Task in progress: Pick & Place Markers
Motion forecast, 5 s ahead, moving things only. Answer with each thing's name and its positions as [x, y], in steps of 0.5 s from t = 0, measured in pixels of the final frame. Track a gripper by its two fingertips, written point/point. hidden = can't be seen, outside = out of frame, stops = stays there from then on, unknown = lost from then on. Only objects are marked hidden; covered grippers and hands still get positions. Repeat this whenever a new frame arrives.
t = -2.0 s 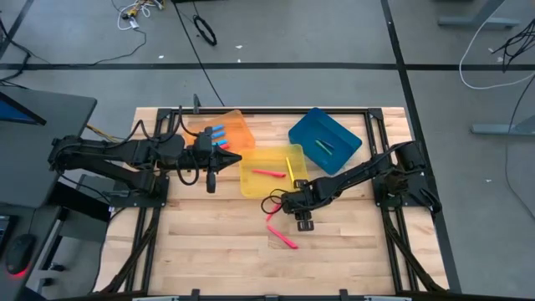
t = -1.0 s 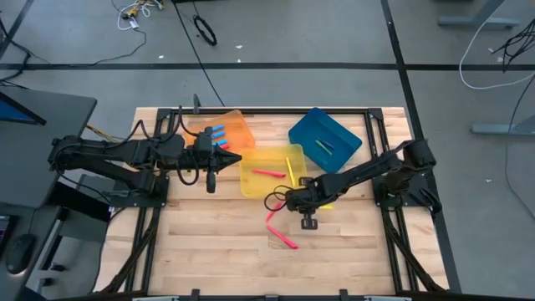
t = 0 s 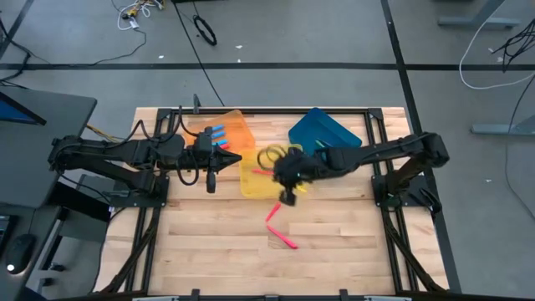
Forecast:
yellow marker: [292, 181] [277, 156] [273, 169] [275, 175] [275, 178] [275, 178] [275, 179] [275, 179] hidden [275, 179] [275, 179]
robot's right gripper: [274, 181]/[275, 180] [258, 149]/[258, 148] [260, 161]/[260, 161] [262, 170]/[262, 169] [261, 172]/[261, 171] [261, 173]/[262, 172] [261, 176]/[264, 169] [266, 168]/[269, 161] [268, 196]/[271, 189] [281, 228]/[283, 221] [279, 238]/[281, 231]

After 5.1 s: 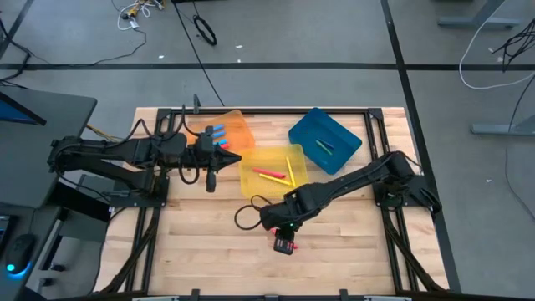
long pink marker: [283, 237] [283, 237] [283, 237] [283, 236] [283, 234] [292, 230] [301, 227] [292, 195] [278, 161] [276, 160] [273, 165]
robot's right gripper: [280, 238]/[282, 231] [278, 240]/[281, 232] [279, 240]/[281, 231] [279, 238]/[280, 232] [280, 235]/[281, 234] [292, 234]/[292, 233] [299, 227]/[299, 227] [287, 194]/[288, 193] [275, 159]/[276, 159] [273, 161]/[274, 161] [267, 165]/[268, 164]

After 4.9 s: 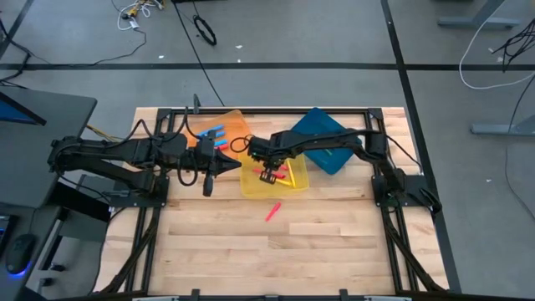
robot's left gripper: [241, 165]/[241, 165] [241, 165]/[241, 166] [241, 165]/[241, 166] [241, 165]/[241, 166] [241, 161]/[241, 161] [226, 138]/[226, 138] stops
robot's right gripper: [269, 164]/[270, 163] [270, 166]/[270, 165] [271, 172]/[273, 165] [273, 168]/[274, 160] [269, 172]/[269, 163] [266, 190]/[266, 181] [257, 218]/[252, 209] [274, 223]/[269, 216] stops

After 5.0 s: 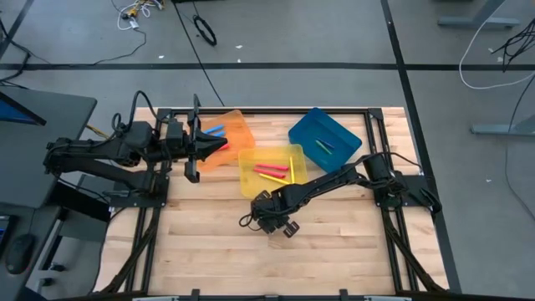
short pink marker: hidden hidden hidden hidden hidden [295, 137] [305, 122] [308, 122] [316, 131] [320, 141] [322, 148]
robot's right gripper: [273, 221]/[270, 217] [273, 219]/[272, 218] [276, 218]/[275, 217] [269, 211]/[269, 209] [279, 176]/[280, 174] [289, 136]/[290, 135] [303, 119]/[304, 118] [298, 115]/[300, 114] [323, 134]/[324, 133] [319, 142]/[320, 141] [315, 146]/[316, 145]

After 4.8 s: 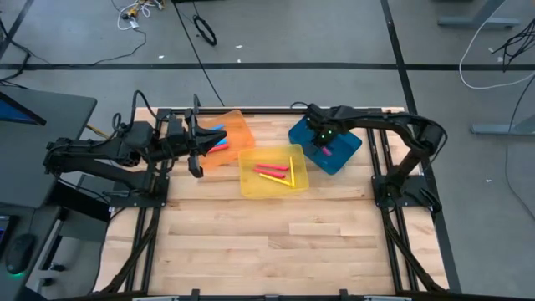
robot's left gripper: [227, 134]/[227, 134] [227, 133]/[227, 134] [227, 133]/[227, 134] [227, 133]/[227, 134] [227, 134]/[227, 134] [229, 148]/[229, 148] [211, 147]/[211, 148] [190, 152]/[190, 153] [197, 163]/[196, 163] [209, 177]/[209, 177] [212, 183]/[212, 183]
robot's right gripper: [317, 145]/[318, 145] [314, 147]/[315, 147] [314, 150]/[317, 146] [316, 144]/[319, 141] [312, 142]/[312, 142] [301, 154]/[301, 154] [300, 156]/[300, 156] [300, 160]/[300, 160] [299, 165]/[299, 165] [300, 174]/[300, 174] [300, 186]/[300, 186]

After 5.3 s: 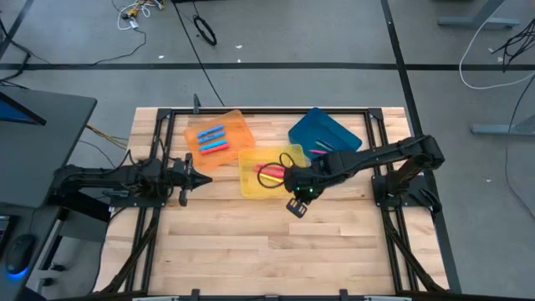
robot's right gripper: [299, 199]/[299, 199] [304, 198]/[304, 198] [318, 172]/[318, 172] [332, 165]/[332, 165] [342, 162]/[342, 162] [339, 165]/[339, 165] [334, 175]/[334, 175] stops

